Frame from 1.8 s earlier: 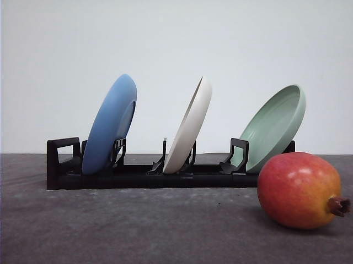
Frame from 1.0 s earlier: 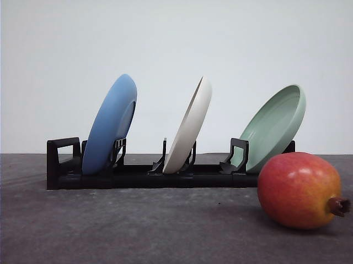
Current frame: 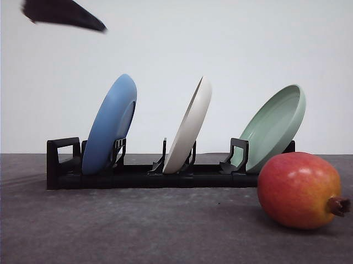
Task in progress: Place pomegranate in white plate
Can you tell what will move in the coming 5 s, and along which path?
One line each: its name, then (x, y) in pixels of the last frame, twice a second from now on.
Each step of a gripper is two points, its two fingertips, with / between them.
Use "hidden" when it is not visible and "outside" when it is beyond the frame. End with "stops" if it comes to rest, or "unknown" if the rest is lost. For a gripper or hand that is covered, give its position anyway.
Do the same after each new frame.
white plate: (188, 125) (188, 125) (188, 124) (189, 122) (185, 71) (135, 26) (112, 54) (91, 183) (100, 220) (104, 221) (104, 221)
robot's left gripper: (122, 28)/outside (188, 73)/(217, 57) (212, 104)/(236, 97) (221, 105)/(221, 105) (226, 43)/(226, 43) outside (161, 13)/(161, 13) (141, 226)/(141, 226) (139, 248)/outside (113, 114)/(158, 142) outside
robot's right gripper: outside outside outside outside outside outside outside outside outside outside (293, 79)/(339, 108)

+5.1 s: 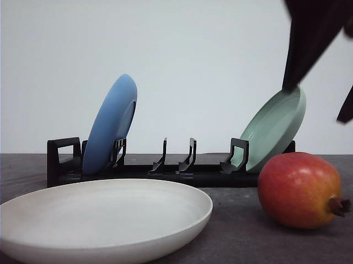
red pomegranate: (300, 190) (300, 190) (294, 173) (168, 109) (129, 170) (112, 186) (111, 188) (112, 189) (113, 189) stops
robot's right gripper: (289, 97)/(336, 122) (273, 196)/(323, 208) (268, 191)/(304, 200) (128, 112)/(167, 128) (81, 194)/(129, 198) (69, 202)/(135, 205) (83, 106)/(144, 126) outside outside outside outside

